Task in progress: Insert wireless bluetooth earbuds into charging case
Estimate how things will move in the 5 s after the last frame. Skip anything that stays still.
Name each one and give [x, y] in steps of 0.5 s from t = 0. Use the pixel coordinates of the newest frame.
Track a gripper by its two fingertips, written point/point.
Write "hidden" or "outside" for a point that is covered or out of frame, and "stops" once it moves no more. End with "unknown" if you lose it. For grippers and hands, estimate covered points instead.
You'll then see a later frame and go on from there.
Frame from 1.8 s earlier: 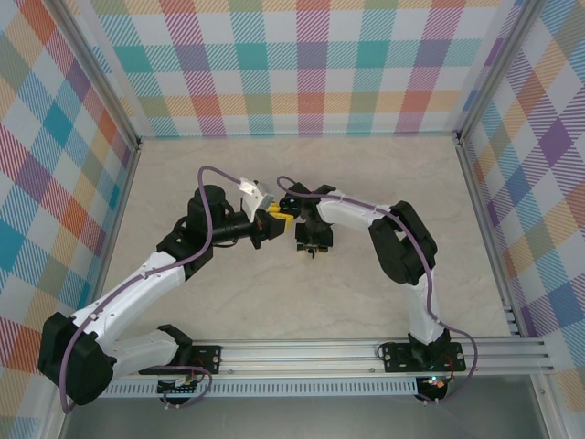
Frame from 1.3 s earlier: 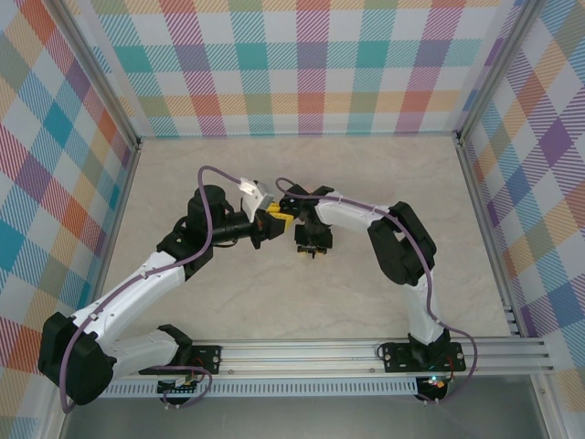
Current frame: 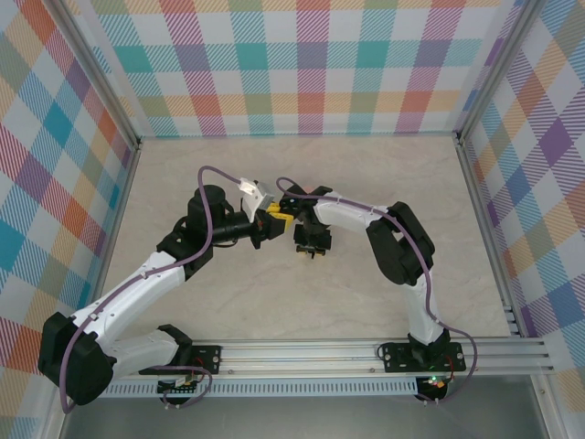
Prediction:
black wireless earbud: [313, 253] [313, 253] [313, 252] [322, 248] [327, 248] [327, 248] [328, 248] [329, 249] [330, 246] [329, 230] [328, 215]
robot's right gripper: [309, 247]/[318, 248] [310, 247]/[319, 248] [312, 246]/[318, 247] [325, 244]/[330, 242] [322, 244]/[336, 240] [322, 241]/[334, 239] [324, 244]/[334, 242] [327, 244]/[333, 243] [331, 242]/[336, 241] [335, 225]/[341, 225] [328, 206]/[333, 207]

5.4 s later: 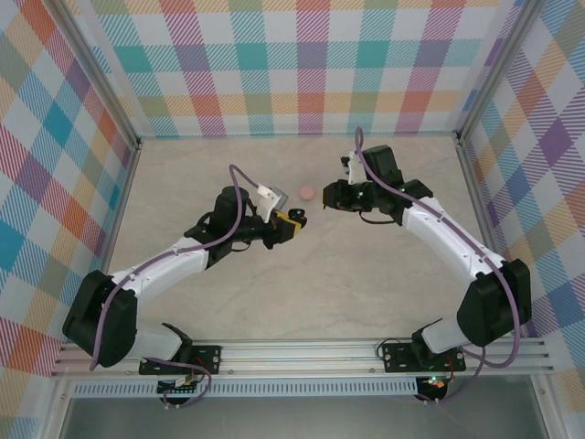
black round charging case: [297, 219] [303, 217] [306, 214] [306, 212] [306, 211] stops
black wireless earbud: [324, 204] [317, 203] [313, 204] [311, 205] hidden hidden hidden hidden hidden hidden hidden
robot's left gripper: [296, 221]/[299, 224] [303, 219]/[306, 223] [306, 217]/[308, 221] [307, 214]/[309, 218] stops
robot's right gripper: [325, 194]/[330, 195] [318, 193]/[322, 193] [312, 192]/[317, 191] [311, 192]/[316, 192] [310, 193]/[316, 193] [310, 193]/[315, 193] [308, 195]/[313, 195] [308, 195]/[313, 195] [308, 196]/[314, 195] [306, 200]/[314, 199] [308, 202]/[320, 200]

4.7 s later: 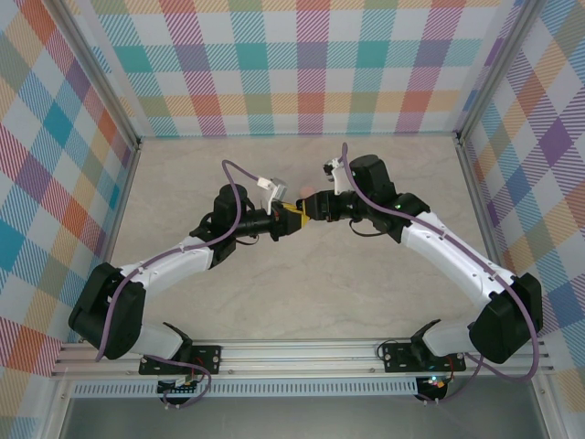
black round charging case: [304, 209] [303, 208] [303, 208] [303, 209] [303, 210] [303, 211] [305, 213] [310, 219] stops
black wireless earbud: hidden hidden [307, 203] [306, 204] [306, 205] [306, 206] [310, 207] [314, 213] hidden hidden hidden
robot's left gripper: [306, 211]/[309, 214] [305, 211]/[308, 214] [304, 210]/[307, 213] [303, 212]/[306, 215] [303, 213]/[305, 217] [302, 214]/[305, 218] [305, 214]/[307, 219] [311, 221]/[312, 227] [313, 221]/[315, 226] [314, 222]/[316, 226] [311, 217]/[314, 219]
robot's right gripper: [305, 201]/[316, 199] [311, 204]/[323, 202] [314, 203]/[327, 201] [316, 203]/[329, 201] [316, 204]/[329, 202] [323, 199]/[337, 198] [329, 201]/[339, 200] [317, 204]/[323, 203] [315, 205]/[320, 204] [319, 202]/[325, 201] [343, 206]/[353, 206]

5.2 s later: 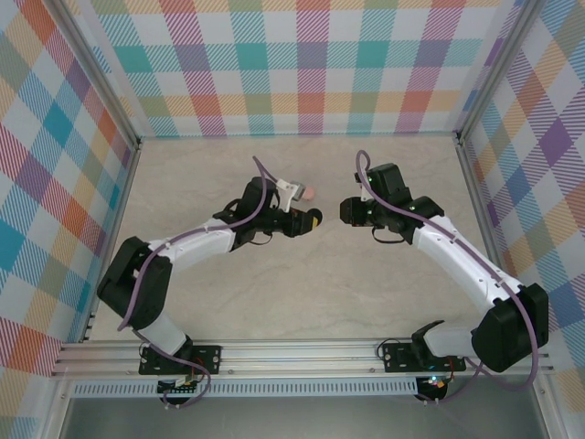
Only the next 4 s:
robot's left gripper: [311, 219]/[315, 220] [307, 225]/[311, 225] [306, 225]/[311, 225] [294, 223]/[315, 222] [260, 207]/[290, 210] [202, 210]/[236, 211] [185, 217]/[217, 220] [193, 215]/[224, 218] [192, 216]/[222, 218]
robot's right gripper: [346, 207]/[356, 207] [347, 208]/[357, 208] [347, 209]/[357, 209] [347, 211]/[362, 211] [365, 212]/[385, 212] [399, 221]/[419, 223] [409, 224]/[433, 228] [402, 211]/[424, 214] [394, 213]/[417, 214]

